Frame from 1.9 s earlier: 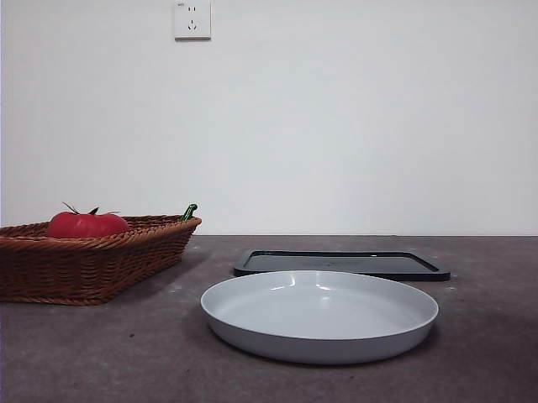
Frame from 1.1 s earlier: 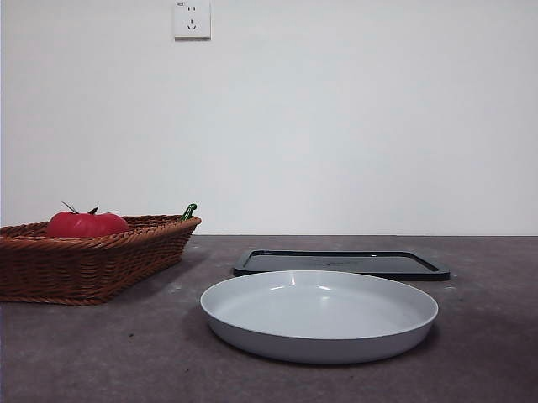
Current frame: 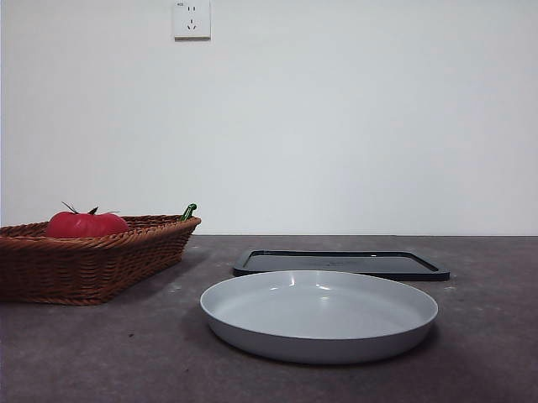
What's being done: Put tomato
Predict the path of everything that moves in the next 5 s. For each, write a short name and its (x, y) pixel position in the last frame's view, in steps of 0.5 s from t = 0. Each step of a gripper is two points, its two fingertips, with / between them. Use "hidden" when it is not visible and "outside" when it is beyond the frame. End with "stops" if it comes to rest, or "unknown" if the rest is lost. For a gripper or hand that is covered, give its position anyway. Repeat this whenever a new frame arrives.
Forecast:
left gripper: outside outside outside outside outside (5, 77)/(53, 51) (32, 144)/(96, 122) (50, 185)/(111, 171) (65, 215)/(123, 208) (56, 228)/(124, 226) (61, 232)/(120, 231)
right gripper: outside outside (493, 0)/(498, 6) (482, 0)/(492, 8) (467, 0)/(505, 33) stops

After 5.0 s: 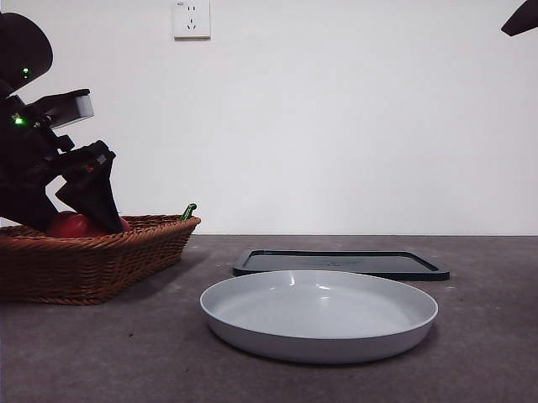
red tomato: (89, 243) (98, 208) (170, 138) (263, 169) (305, 247) (301, 279) (297, 276) stops
left gripper: (61, 233)/(120, 233) (72, 197)/(127, 196) (139, 133)/(197, 118) (231, 161)/(292, 147) (274, 232)/(338, 229) (273, 259)/(343, 260) (279, 211)/(340, 192) (117, 124)/(174, 89) (46, 80)/(95, 19) (47, 74)/(90, 0) (48, 73)/(91, 0)
right gripper: (467, 0)/(505, 33) (467, 0)/(505, 33) (467, 0)/(505, 33) (467, 0)/(505, 33) (467, 0)/(505, 33) (467, 0)/(505, 33) (469, 0)/(507, 34) (466, 0)/(504, 36) (452, 2)/(494, 53) (383, 44)/(431, 98) (298, 142)/(354, 171)

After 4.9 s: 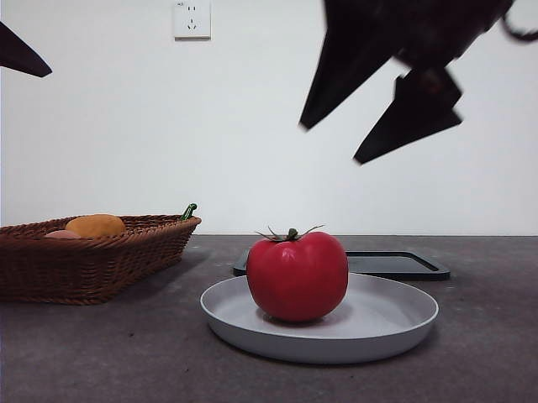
red tomato: (297, 276) (297, 276) (298, 276) (298, 241) (303, 163) (325, 210) (329, 238) stops
left gripper: (48, 73)/(91, 0) (48, 73)/(91, 0) (49, 73)/(91, 0) (49, 73)/(91, 0) (49, 73)/(91, 0) (49, 73)/(91, 0) (49, 73)/(91, 0) (49, 73)/(91, 0) (49, 73)/(91, 0) (49, 73)/(91, 0) (57, 49)/(77, 11)
right gripper: (304, 127)/(357, 161) (275, 201)/(341, 208) (253, 265)/(328, 248) (256, 244)/(325, 228) (269, 161)/(327, 158) (297, 210)/(346, 205) (300, 239)/(353, 234) (303, 189)/(358, 192) (341, 9)/(403, 34) (419, 3)/(469, 37) (454, 0)/(476, 17)

